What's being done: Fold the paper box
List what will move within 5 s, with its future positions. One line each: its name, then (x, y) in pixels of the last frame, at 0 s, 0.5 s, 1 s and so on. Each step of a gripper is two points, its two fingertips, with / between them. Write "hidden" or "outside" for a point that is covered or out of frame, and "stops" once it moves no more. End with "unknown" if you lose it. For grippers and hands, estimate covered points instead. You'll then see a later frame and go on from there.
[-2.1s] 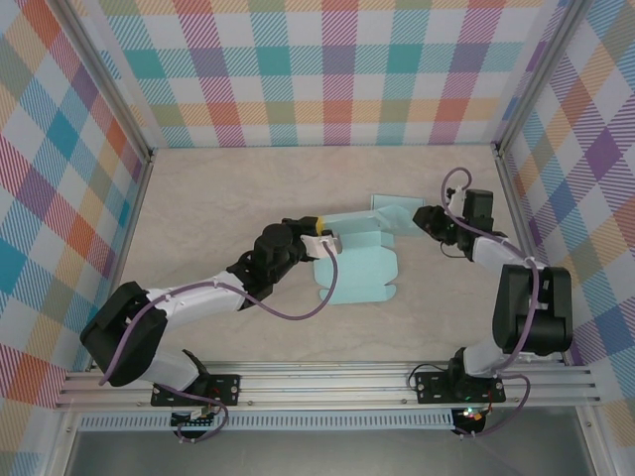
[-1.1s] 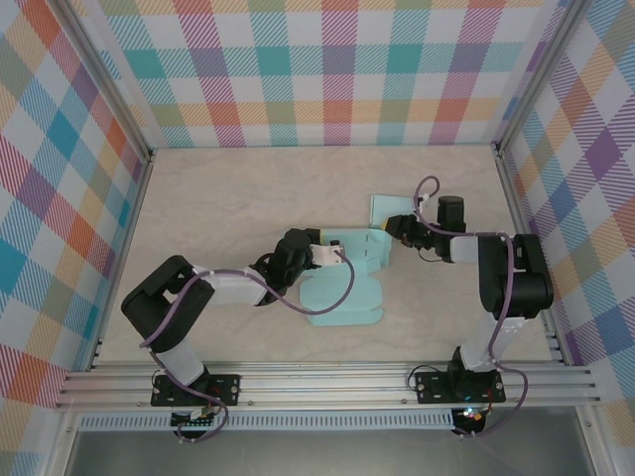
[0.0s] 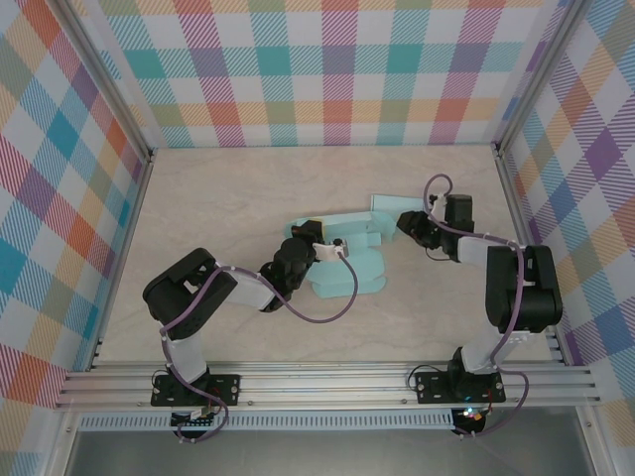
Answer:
light blue foldable paper box: (343, 251) (344, 256) (344, 260) (344, 261) (344, 261) (345, 260) (346, 260) (346, 258) (349, 259) stops
robot's left gripper: (321, 221)/(321, 221) (323, 224)/(323, 225) (323, 227)/(323, 227) (324, 226)/(324, 226) (324, 226)/(324, 226) (324, 225)/(324, 225) (325, 226)/(325, 226) (323, 212)/(332, 228) (270, 203)/(309, 215) (255, 227)/(290, 219) (272, 236)/(306, 229)
robot's right gripper: (396, 222)/(403, 227) (392, 221)/(398, 226) (385, 232)/(392, 236) (376, 237)/(386, 240) (369, 241)/(381, 244) (366, 240)/(379, 241) (365, 236)/(374, 235) (368, 234)/(369, 234) (375, 233)/(377, 232) (378, 236)/(380, 236) (378, 237)/(380, 236)

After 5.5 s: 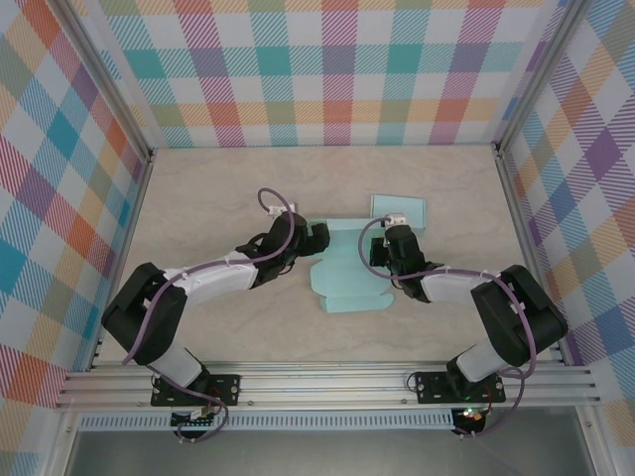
light blue foldable paper box: (352, 264) (349, 267) (347, 269) (346, 269) (345, 270) (344, 272) stops
robot's left gripper: (289, 236)/(321, 231) (274, 246)/(306, 236) (265, 278)/(294, 266) (292, 275)/(311, 269) (304, 263)/(315, 260) (317, 257)/(324, 256) (313, 260)/(322, 259) (279, 252)/(290, 252) (239, 238)/(251, 236) (269, 243)/(277, 243) (294, 250)/(298, 251)
robot's right gripper: (375, 240)/(377, 240) (373, 245)/(375, 244) (373, 244)/(375, 244) (371, 245)/(373, 245) (371, 244)/(373, 244) (370, 246)/(371, 246) (369, 250)/(371, 250) stops

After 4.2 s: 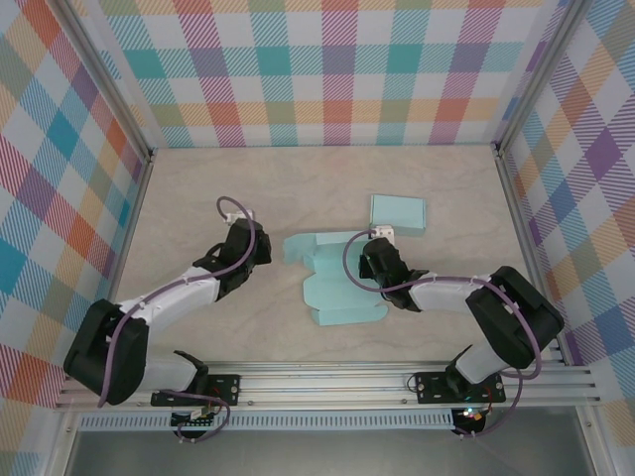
robot's left gripper: (251, 241)/(262, 239) (279, 245)/(284, 245) (300, 254)/(305, 254) (307, 258)/(310, 259) (305, 254)/(313, 256) (303, 246)/(316, 251) (304, 242)/(319, 248) (275, 232)/(309, 241) (233, 238)/(264, 235) (279, 238)/(295, 241) (290, 252)/(306, 256)

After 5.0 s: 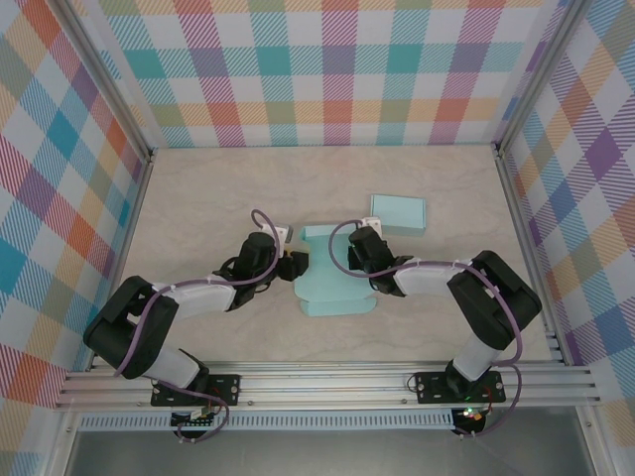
light blue foldable paper box: (334, 270) (332, 268) (327, 264) (320, 266) (314, 268) (307, 271) (306, 274) (306, 278) (316, 278) (322, 284) (320, 285)
robot's left gripper: (290, 252)/(306, 256) (294, 255)/(308, 259) (300, 244)/(303, 245) (288, 240)/(289, 240) (280, 235)/(291, 233) (280, 232)/(287, 231) (273, 233)/(277, 232) (270, 230)/(288, 228) (262, 239)/(288, 236) (275, 264)/(294, 266) (282, 267)/(290, 269)
robot's right gripper: (359, 246)/(361, 246) (357, 244)/(359, 244) (355, 244)/(357, 244) (345, 246)/(347, 246) (341, 249)/(343, 250) (339, 254)/(340, 254) (331, 254)/(333, 254) (335, 256)/(336, 256) (341, 264)/(343, 264) (348, 272)/(350, 273) (345, 273)/(347, 273)

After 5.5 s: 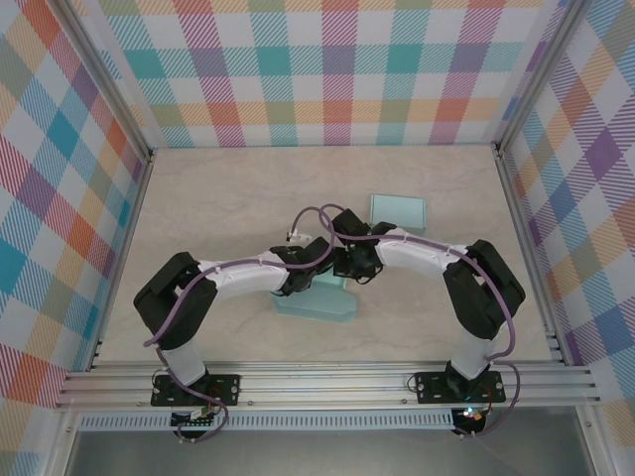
light blue foldable paper box: (317, 284) (321, 289) (328, 288) (335, 281) (337, 278) (331, 278) (328, 279) (328, 279) (332, 278) (341, 277) (350, 276)
robot's left gripper: (286, 265)/(288, 265) (273, 251)/(303, 257) (238, 254)/(277, 253) (222, 254)/(261, 248) (217, 254)/(255, 245) (226, 255)/(264, 250) (234, 253)/(270, 252) (249, 258)/(283, 259) (257, 271)/(290, 271) (272, 288)/(305, 286) (281, 258)/(311, 265)
robot's right gripper: (343, 272)/(345, 273) (348, 276)/(350, 277) (353, 283)/(355, 283) (360, 272)/(361, 271) (357, 273)/(365, 268) (341, 261)/(364, 248) (349, 227)/(388, 216) (384, 287)/(421, 291) (367, 286)/(396, 293) (359, 246)/(380, 253) (382, 221)/(413, 228)

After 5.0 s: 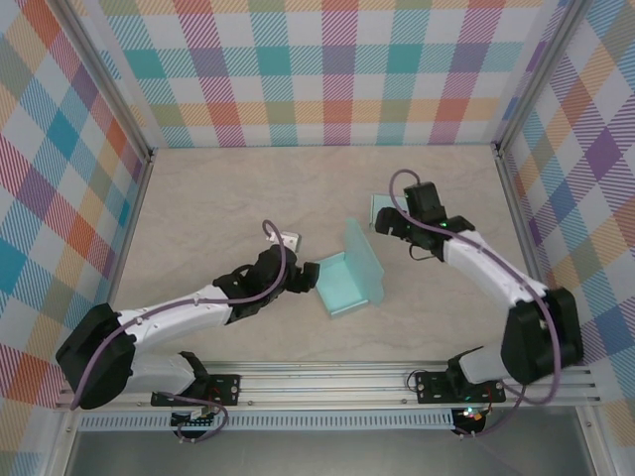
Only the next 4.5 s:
light blue foldable paper box: (350, 276) (350, 276) (341, 263) (323, 238) (314, 243) (307, 240) stops
robot's left gripper: (281, 257)/(311, 264) (307, 244)/(325, 261) (309, 251)/(320, 262) (288, 257)/(292, 259) (279, 263)/(283, 264) (275, 262)/(279, 263) (256, 242)/(287, 248) (240, 226)/(266, 229) (260, 220)/(280, 227) (265, 223)/(278, 228)
robot's right gripper: (383, 221)/(414, 229) (424, 229)/(462, 242) (425, 233)/(462, 246) (423, 232)/(459, 246) (419, 234)/(454, 247) (418, 236)/(453, 250) (405, 239)/(439, 250) (372, 234)/(400, 236) (341, 230)/(365, 225) (331, 239)/(350, 233)

